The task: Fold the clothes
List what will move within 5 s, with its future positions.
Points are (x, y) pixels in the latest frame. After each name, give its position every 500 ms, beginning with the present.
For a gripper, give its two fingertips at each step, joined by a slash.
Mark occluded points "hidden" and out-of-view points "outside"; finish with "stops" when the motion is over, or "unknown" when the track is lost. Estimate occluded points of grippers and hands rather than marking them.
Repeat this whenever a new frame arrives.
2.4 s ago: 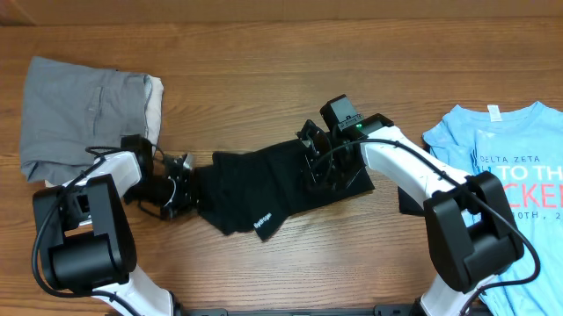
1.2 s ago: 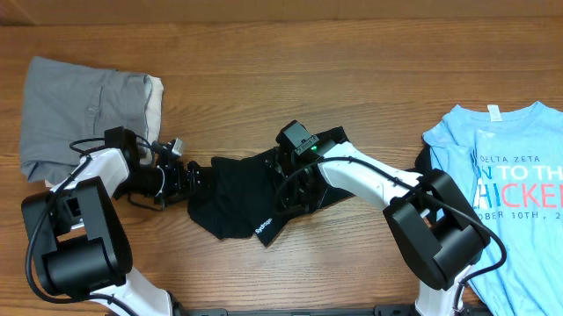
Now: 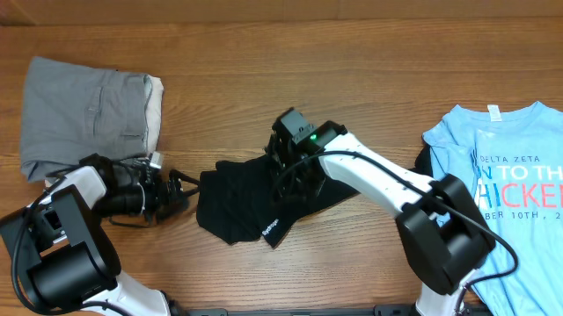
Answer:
black garment with white logo: (274, 188) (279, 181) (287, 169) (304, 166) (308, 166) (308, 166) (309, 166) (312, 166) (309, 168) (281, 165) (257, 155)
robot's left gripper: (189, 203)/(204, 185) (166, 157)/(184, 145) (160, 171)/(184, 157) (171, 170)/(199, 162) (189, 157)/(222, 153) (208, 161)/(234, 154) (232, 159)/(257, 155) (246, 158)/(267, 156) (261, 166)/(261, 166) (219, 162)/(219, 162) (214, 116)/(214, 116)
robot's right gripper: (278, 198)/(278, 198) (252, 199)/(252, 199) (250, 164)/(250, 164) (262, 172)/(265, 172) (317, 163)/(320, 163) (335, 182)/(338, 182) (333, 183)/(336, 183) (333, 182)/(335, 183) (334, 183)/(334, 183) (344, 187)/(344, 187) (354, 162)/(354, 162)

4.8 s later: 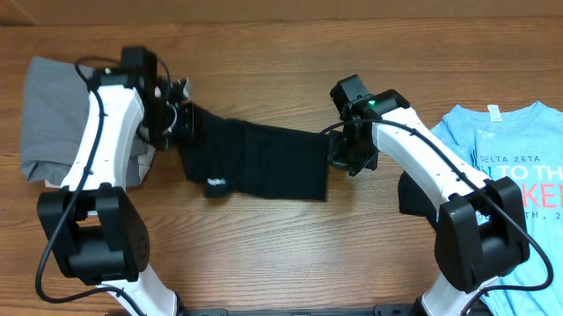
black garment with white logo: (253, 158) (262, 150) (278, 158) stops
robot's left gripper: (202, 137)/(202, 137) (253, 122)/(254, 122) (284, 149)/(310, 157) (270, 121)/(311, 132) (225, 110)/(238, 110) (229, 122)/(240, 121) (225, 120)/(245, 119) (223, 120)/(247, 119) (222, 120)/(248, 119) stops
robot's right gripper: (342, 167)/(342, 167) (389, 159)/(389, 159) (388, 158)/(388, 158) (360, 149)/(368, 152) (290, 153)/(297, 152) (302, 185)/(305, 186) (293, 173)/(314, 171) (286, 181)/(305, 176) (290, 185)/(308, 176) (288, 183)/(305, 172) (305, 184)/(305, 184)

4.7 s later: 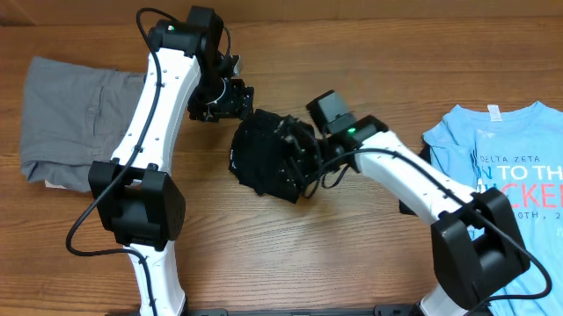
black garment with white logo: (272, 154) (278, 156) (285, 157) (289, 158) (290, 158) (292, 159) (296, 162) (285, 149) (269, 131) (253, 112) (189, 113)
robot's left gripper: (219, 119)/(252, 118) (216, 120)/(253, 119) (229, 156)/(260, 153) (257, 155)/(260, 155) (240, 148)/(260, 141) (247, 121)/(265, 118) (251, 137)/(284, 137) (257, 157)/(286, 151) (288, 164)/(290, 164) (252, 118)/(253, 117) (96, 88)/(98, 87)
robot's right gripper: (277, 182)/(290, 173) (321, 179)/(321, 179) (331, 178)/(331, 178) (336, 186)/(336, 186) (316, 163)/(328, 162) (298, 148)/(299, 148) (305, 163)/(309, 164) (315, 154)/(325, 154) (323, 162)/(332, 163) (328, 160)/(336, 160) (333, 155)/(342, 155)

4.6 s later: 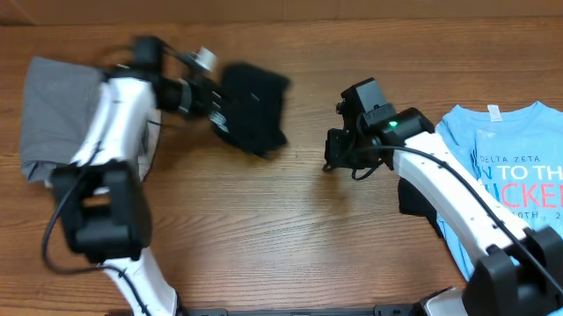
black garment with white logo: (250, 109) (173, 114) (97, 119) (82, 120) (82, 120) hidden hidden hidden hidden hidden hidden
robot's left gripper: (226, 97)/(227, 96) (78, 98)/(80, 97) (46, 156)/(63, 125) (4, 117)/(22, 86) (138, 154)/(193, 164) (138, 150)/(195, 166) (142, 145)/(197, 158) (144, 141)/(198, 154) stops
robot's right gripper: (329, 156)/(337, 157) (334, 158)/(343, 159) (338, 167)/(347, 168) (336, 157)/(347, 157) (342, 122)/(390, 111) (346, 143)/(394, 133) (367, 131)/(420, 122) (415, 165)/(463, 169) (398, 187)/(441, 187) (395, 181)/(437, 178) (395, 181)/(437, 178)

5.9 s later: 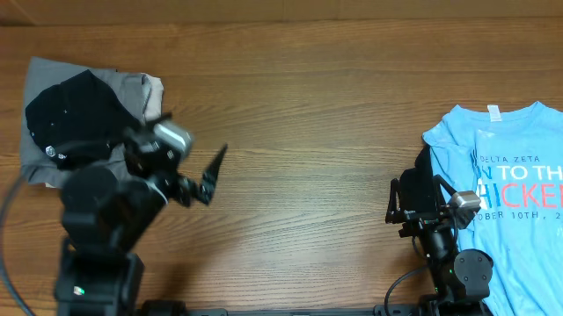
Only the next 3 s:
robot's left gripper: (173, 121)/(224, 149) (188, 175)/(233, 200) (198, 182)/(239, 208) stops

